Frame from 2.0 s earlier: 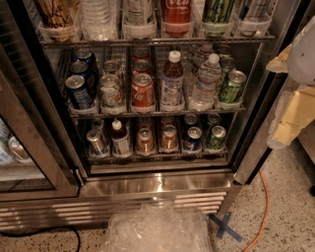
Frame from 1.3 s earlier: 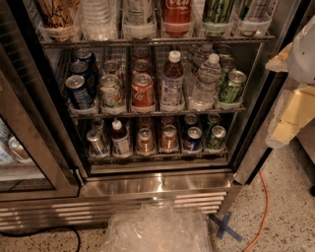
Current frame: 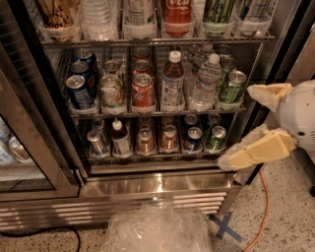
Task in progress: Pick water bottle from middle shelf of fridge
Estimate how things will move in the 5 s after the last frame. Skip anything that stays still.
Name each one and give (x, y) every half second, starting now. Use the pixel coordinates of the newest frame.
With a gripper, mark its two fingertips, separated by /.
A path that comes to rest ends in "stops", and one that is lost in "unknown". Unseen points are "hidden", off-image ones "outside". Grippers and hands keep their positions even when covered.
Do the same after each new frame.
robot gripper: (221, 163)/(249, 89) (178, 153)/(219, 76) (140, 144)/(188, 62) (143, 143)/(190, 62) (155, 140)/(201, 62) (162, 139)/(209, 66) (165, 136)/(215, 74) (162, 132)/(215, 80) (162, 127)/(216, 83) (165, 121)/(222, 88) (165, 121)/(225, 94)

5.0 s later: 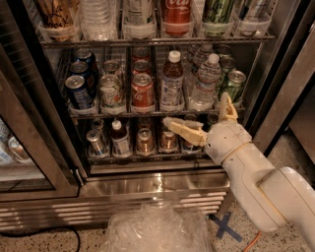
robot gripper: (165, 121)/(225, 94) (166, 121)/(226, 96) (171, 123)/(230, 102) (173, 124)/(231, 107) (175, 125)/(231, 111) (178, 122)/(227, 110) (186, 117)/(218, 108) (184, 115)/(220, 107) (178, 112)/(222, 103) (183, 105)/(217, 97) (181, 100)/(216, 93)

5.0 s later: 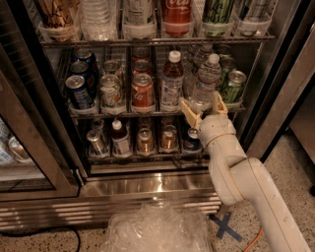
clear water bottle: (206, 83) (206, 83) (206, 83) (206, 83) (206, 83) (206, 83) (206, 83) (205, 82) (206, 80) (207, 79) (210, 77)
robot gripper: (181, 100)/(216, 93) (183, 94)/(217, 89) (184, 89)/(218, 85) (185, 85)/(218, 83) (188, 84)/(218, 83) (191, 83)/(218, 83) (191, 82)/(218, 83) (191, 81)/(217, 82) (191, 79)/(218, 81) (191, 78)/(220, 79) (192, 77)/(224, 78)

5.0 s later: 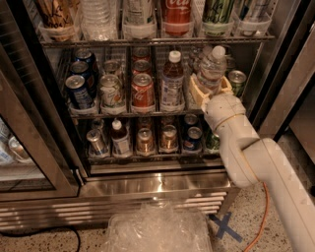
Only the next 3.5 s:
clear water bottle: (210, 77) (211, 76) (205, 73) (183, 67) (184, 66) (179, 86) (174, 106) (168, 123)
clear water bottle: (200, 72) (201, 78) hidden (204, 83) stops
robot gripper: (192, 77)/(224, 78) (192, 78)/(226, 77) (185, 79)/(220, 75) (163, 74)/(201, 66) (163, 75)/(201, 65) (159, 96)/(197, 82) (154, 118)/(193, 99) (147, 143)/(188, 118)

